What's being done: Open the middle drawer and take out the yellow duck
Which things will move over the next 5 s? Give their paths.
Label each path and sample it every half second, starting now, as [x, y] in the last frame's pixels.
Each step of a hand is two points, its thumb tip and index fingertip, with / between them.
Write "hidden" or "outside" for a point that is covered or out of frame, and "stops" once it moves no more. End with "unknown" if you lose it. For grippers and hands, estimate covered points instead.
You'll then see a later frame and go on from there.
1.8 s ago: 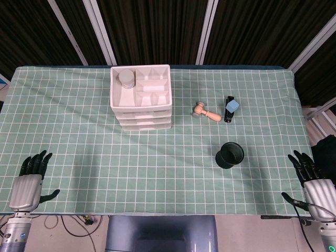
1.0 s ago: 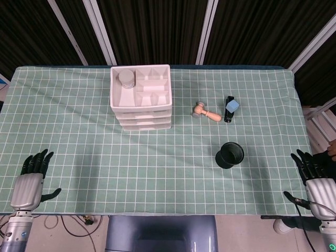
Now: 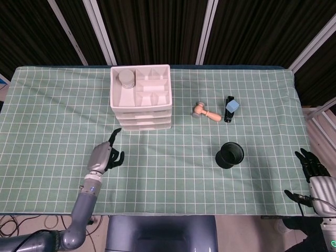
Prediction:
left hand: [123, 152]/[121, 128] [142, 148]/[137, 127] [147, 143]/[142, 124] [152, 139]/[147, 122] [156, 137]/[153, 122] [157, 137]/[155, 122] [158, 141]/[159, 129] [156, 139]/[159, 128] [149, 135]/[154, 123] [140, 131]/[145, 120] [137, 131]/[141, 120]

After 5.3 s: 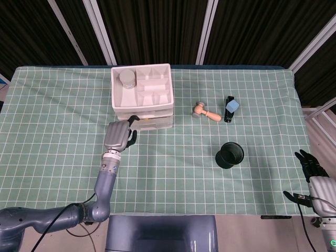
clear plastic middle drawer: [145, 112] [145, 113] [145, 117] [144, 123] [143, 130] [142, 135] stops
yellow duck: [146, 118] [146, 119] [145, 123] [144, 129] [142, 135] [141, 140] stops
left hand: [135, 131]/[139, 120] [134, 132]/[138, 122] [133, 133]/[136, 127] [130, 137]/[132, 134] [127, 143]/[130, 140] [127, 148]/[129, 145] [128, 154]/[130, 145] [132, 156]/[135, 139] [134, 148]/[143, 135] [134, 143]/[144, 132] [135, 146]/[145, 135]

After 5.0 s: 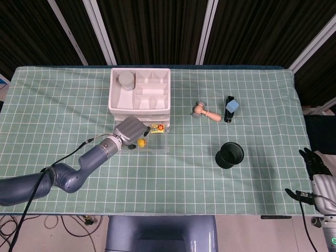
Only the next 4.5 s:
yellow duck: [141, 142] [141, 142] [142, 142] [148, 137] [152, 159] [140, 178] [135, 183] stops
left hand: [135, 146]/[145, 135] [139, 146]/[146, 138] [140, 145]/[146, 138] [144, 140]/[151, 133] [148, 163]/[156, 155] [136, 182]/[145, 175] [131, 187]/[139, 180] [123, 183]/[132, 168] [112, 174]/[121, 147] [67, 181]/[64, 145]
right hand: [286, 189]/[299, 150] [286, 189]/[300, 150] [286, 189]/[300, 150] [286, 189]/[300, 150] [286, 190]/[300, 151] [286, 190]/[301, 151] [286, 190]/[301, 151] [286, 190]/[301, 151] [286, 190]/[299, 152] [284, 192]/[293, 153]

